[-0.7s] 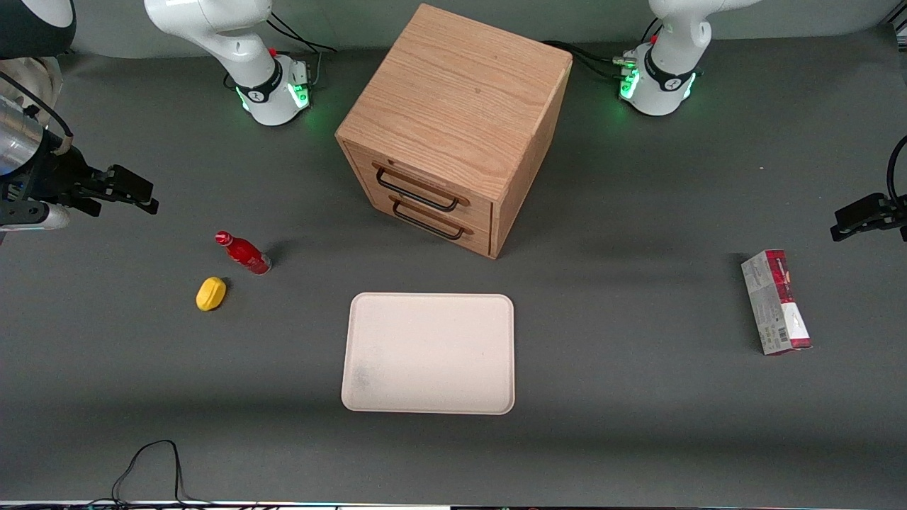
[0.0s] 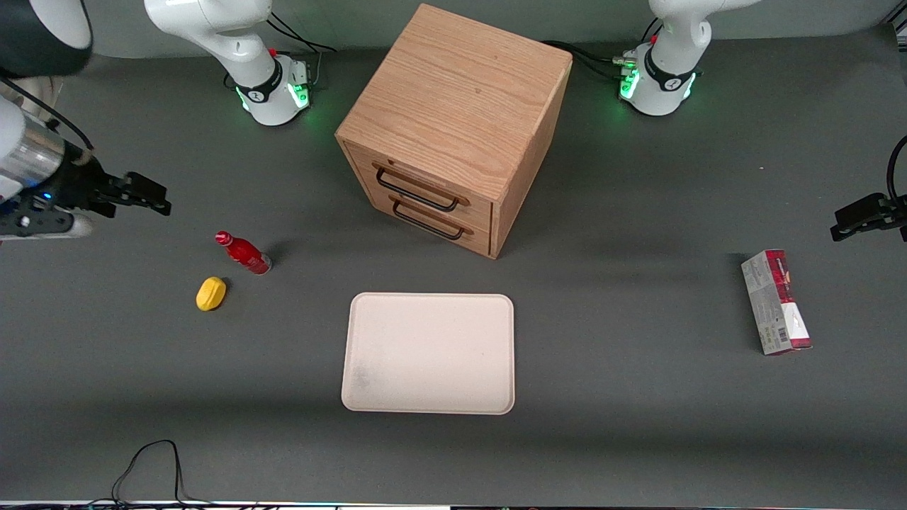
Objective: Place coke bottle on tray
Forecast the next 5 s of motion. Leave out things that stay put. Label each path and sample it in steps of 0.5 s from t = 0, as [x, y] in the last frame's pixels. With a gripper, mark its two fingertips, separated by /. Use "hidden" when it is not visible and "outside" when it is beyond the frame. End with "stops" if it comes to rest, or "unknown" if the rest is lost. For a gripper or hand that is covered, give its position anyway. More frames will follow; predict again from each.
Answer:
red coke bottle: [244, 254] [244, 254] [244, 254] [243, 254] [234, 258] [207, 260] [190, 270] [254, 307] [339, 353] [363, 370] [361, 370]
gripper: [118, 213]/[168, 211] [187, 242]/[228, 238] [214, 242]/[251, 239] [222, 244]/[245, 241] [225, 246]/[238, 245] [182, 247]/[197, 245] [147, 256]/[166, 253] [226, 291]/[246, 288] [335, 350]/[351, 349] [350, 363]/[366, 361] [328, 369]/[372, 366]

